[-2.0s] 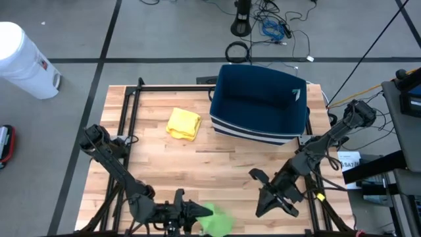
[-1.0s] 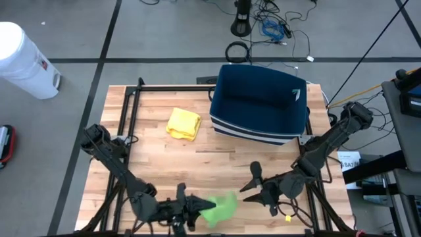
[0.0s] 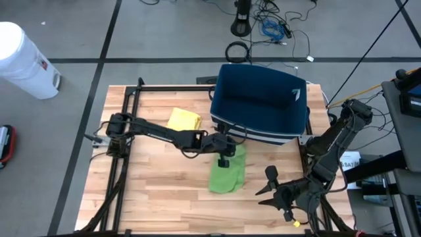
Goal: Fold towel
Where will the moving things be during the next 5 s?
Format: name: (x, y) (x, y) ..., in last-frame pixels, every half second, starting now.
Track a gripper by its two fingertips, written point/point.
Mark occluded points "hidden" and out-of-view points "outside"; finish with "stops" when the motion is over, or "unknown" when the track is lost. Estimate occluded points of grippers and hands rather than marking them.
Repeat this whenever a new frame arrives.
green towel: (228, 167) (228, 167) (228, 167) (227, 167) (228, 168) (232, 174) stops
robot's left gripper: (238, 143)/(238, 146) (238, 138)/(238, 145) (235, 138)/(235, 144) (233, 139)/(232, 146) (231, 140)/(230, 147) (228, 143)/(227, 149) (223, 134)/(223, 140) (214, 127)/(214, 133) (221, 152)/(220, 159) (222, 191)/(219, 197) (225, 204)/(221, 210)
robot's right gripper: (258, 201)/(256, 194) (250, 199)/(248, 193) (241, 199)/(238, 193) (233, 191)/(231, 186) (232, 188)/(231, 185) (241, 194)/(241, 194) (246, 202)/(246, 202) stops

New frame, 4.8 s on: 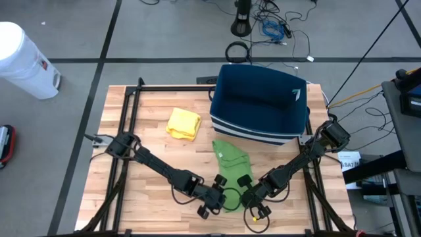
green towel: (235, 176) (234, 175) (234, 175) (235, 186) (236, 197) (233, 194) (241, 151) (232, 174) stops
robot's left gripper: (226, 198)/(223, 204) (228, 204)/(222, 215) (227, 201)/(222, 210) (226, 203)/(226, 203) (227, 198)/(227, 199) (230, 170)/(230, 170) (231, 157)/(231, 157) (229, 186)/(229, 186) (226, 182)/(226, 182) (223, 168)/(223, 168) (218, 162)/(218, 162)
robot's right gripper: (245, 203)/(245, 203) (243, 202)/(243, 202) (242, 202)/(242, 202) (241, 203)/(241, 203) (255, 205)/(255, 205) (256, 182)/(256, 182) (261, 168)/(261, 168) (257, 195)/(257, 195) (247, 192)/(247, 192) (240, 176)/(240, 176) (238, 161)/(237, 158)

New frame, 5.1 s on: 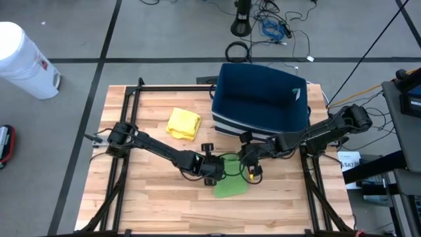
robot's left gripper: (218, 161)/(218, 162) (220, 160)/(220, 164) (220, 154)/(221, 163) (221, 145)/(224, 154) (222, 152)/(223, 161) (224, 164)/(225, 174) (228, 172)/(227, 181) (229, 169)/(229, 179) (235, 172)/(235, 181) (243, 173)/(242, 183) (243, 178)/(240, 188)
robot's right gripper: (238, 159)/(237, 154) (241, 171)/(239, 166) (241, 172)/(238, 166) (244, 175)/(242, 169) (255, 175)/(252, 169) (263, 176)/(261, 169) (270, 177)/(268, 171) (268, 187)/(265, 180) (264, 191)/(261, 185) (256, 191)/(254, 185) (242, 187)/(241, 181)

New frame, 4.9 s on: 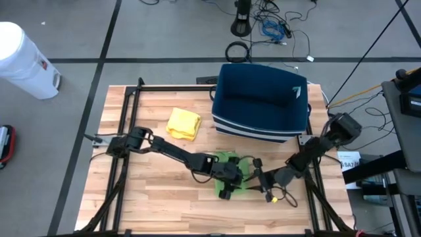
green towel: (232, 174) (231, 174) (236, 177) (255, 179) (276, 179) (283, 179) stops
robot's left gripper: (243, 178)/(241, 188) (236, 179)/(233, 188) (233, 181)/(229, 191) (232, 181)/(229, 191) (232, 181)/(229, 191) (231, 181)/(228, 190) (232, 179)/(228, 189) (234, 173)/(232, 182) (234, 174)/(232, 183) (234, 177)/(231, 187) (236, 180)/(234, 190)
robot's right gripper: (246, 188)/(244, 182) (235, 179)/(234, 173) (241, 182)/(240, 176) (260, 184)/(259, 179) (281, 183)/(280, 178) (288, 185)/(287, 179) (282, 185)/(281, 180) (270, 190)/(267, 184) (269, 164)/(268, 156) (266, 145)/(266, 138) (263, 132)/(263, 126)

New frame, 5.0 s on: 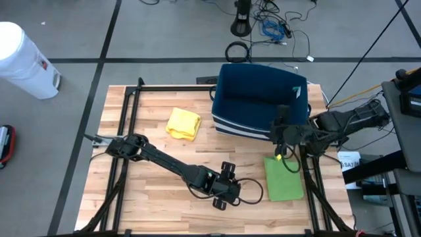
blue striped fabric basket: (261, 103) (259, 103) (242, 104) (229, 104) (232, 101) (232, 101) (232, 101) (232, 101) (224, 102) (219, 102) (217, 102)
yellow folded towel: (184, 124) (184, 124) (178, 125) (174, 126) (172, 125) (172, 125) (172, 125) (172, 125) (170, 125) stops
robot's right gripper: (263, 132)/(263, 126) (256, 131)/(256, 124) (245, 132)/(245, 131) (235, 134)/(235, 134) (234, 132)/(232, 126) (252, 123)/(251, 114) (282, 123)/(283, 115) (280, 121)/(283, 114) (264, 124)/(266, 116) (268, 127)/(270, 120) (263, 137)/(263, 129)

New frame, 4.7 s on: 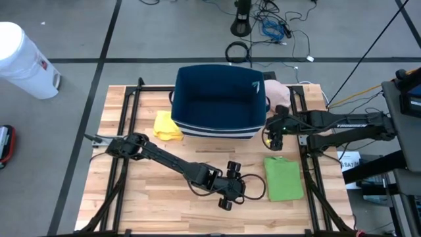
blue striped fabric basket: (219, 102) (216, 102) (214, 102) (211, 102) (211, 102) (211, 102) (211, 102) (210, 103) (210, 102) (211, 100) (212, 96)
pink towel: (274, 97) (273, 97) (272, 97) (271, 97) (271, 97) (271, 97) (271, 100) (271, 105) (269, 110) (266, 116) (263, 126)
robot's left gripper: (244, 182)/(241, 192) (244, 182)/(241, 192) (243, 182)/(241, 192) (244, 178)/(242, 189) (244, 179)/(242, 189) (244, 179)/(242, 190) (244, 179)/(242, 189) (245, 170)/(243, 180) (243, 165)/(242, 174) (243, 148)/(243, 157) (243, 140)/(243, 149)
robot's right gripper: (265, 132)/(266, 125) (259, 137)/(260, 130) (254, 144)/(253, 137) (263, 123)/(266, 117) (265, 114)/(269, 109) (268, 113)/(271, 108) (270, 117)/(270, 117) (263, 121)/(263, 121) (266, 109)/(266, 109) (279, 117)/(279, 117) (282, 139)/(282, 139)

